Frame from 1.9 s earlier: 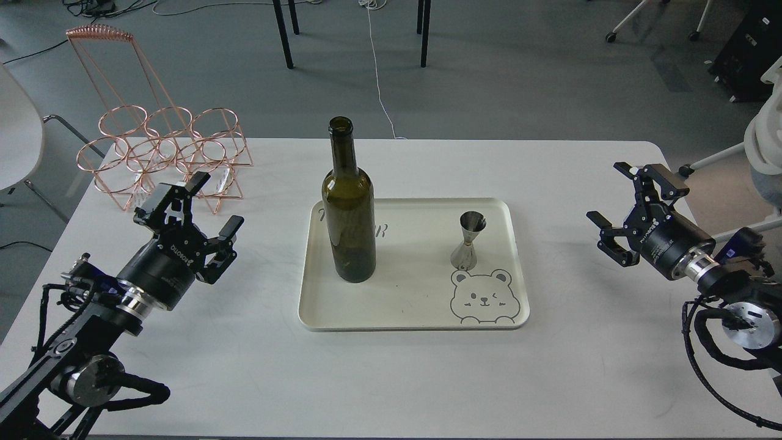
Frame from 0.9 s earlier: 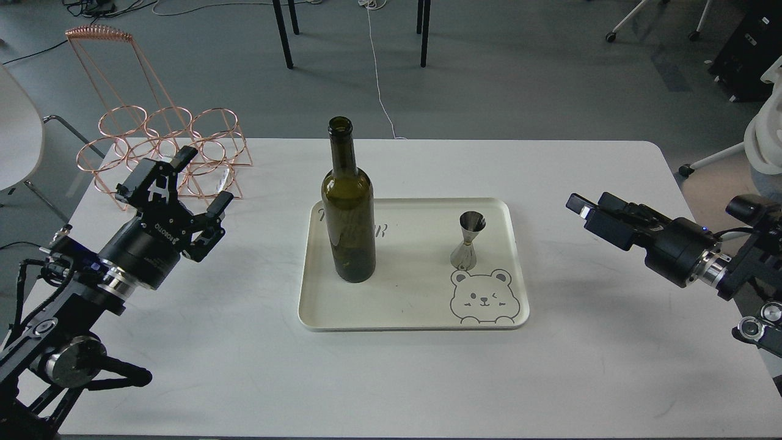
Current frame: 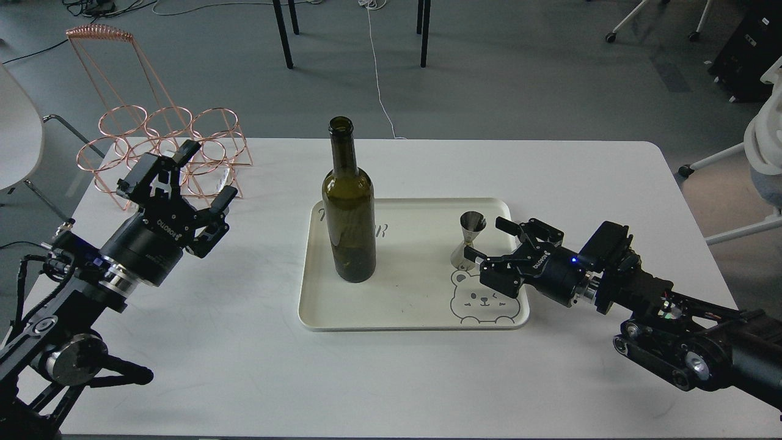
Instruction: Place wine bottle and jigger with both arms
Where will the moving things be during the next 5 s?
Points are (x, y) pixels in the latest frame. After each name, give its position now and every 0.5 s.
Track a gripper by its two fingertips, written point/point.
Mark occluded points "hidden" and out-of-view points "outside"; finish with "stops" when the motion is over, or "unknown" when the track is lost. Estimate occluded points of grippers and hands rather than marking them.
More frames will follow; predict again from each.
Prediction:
steel jigger: (468, 241) (469, 238) (516, 219) (603, 212) (630, 226) (617, 222) (609, 229) stops
robot's left gripper: (199, 145)/(236, 188) (199, 142)/(237, 185) (199, 139)/(238, 182) (202, 138)/(241, 181) (203, 135)/(242, 179) (203, 134)/(242, 178) (203, 131)/(243, 175) (201, 128)/(241, 172) (178, 101)/(221, 145) (299, 144)/(275, 123) (357, 180)/(327, 145)
robot's right gripper: (463, 247)/(487, 225) (450, 235)/(456, 230) (477, 195)/(482, 191) (603, 195)/(608, 194) (607, 207)/(614, 205) (595, 207)/(610, 204) (588, 216)/(626, 208) (644, 249)/(684, 239) (695, 146)/(695, 186) (734, 82)/(683, 138) (744, 83)/(693, 139)

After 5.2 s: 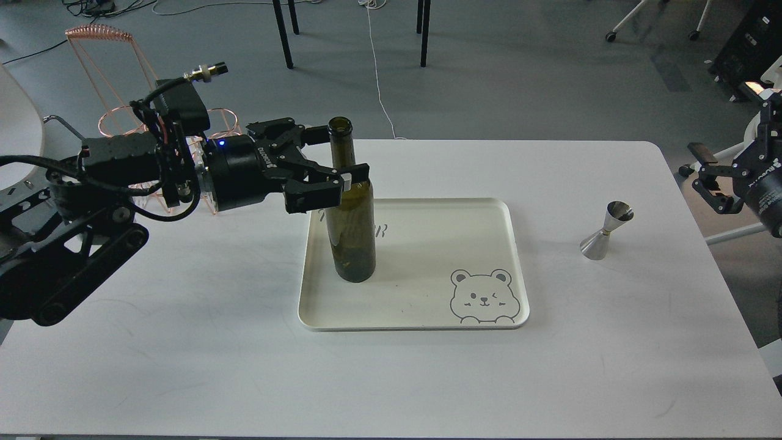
dark green wine bottle: (349, 213) (310, 157) (256, 81) (197, 51) (174, 79) (176, 89) (183, 111) (191, 132) (191, 138) stops
robot's left gripper: (372, 172)/(342, 139) (382, 149)/(380, 148) outside outside outside outside (167, 13)/(162, 11) (187, 50)/(179, 47) (195, 57)/(173, 51) (197, 59)/(154, 49) (169, 64)/(144, 77)
robot's right gripper: (748, 85)/(697, 140) (747, 88)/(697, 143) (745, 89)/(695, 143) (740, 92)/(690, 146) (743, 93)/(693, 147) (742, 95)/(693, 149) (740, 100)/(692, 153) (739, 104)/(692, 157) (739, 108)/(692, 160) (740, 108)/(693, 160) (733, 110)/(686, 161)

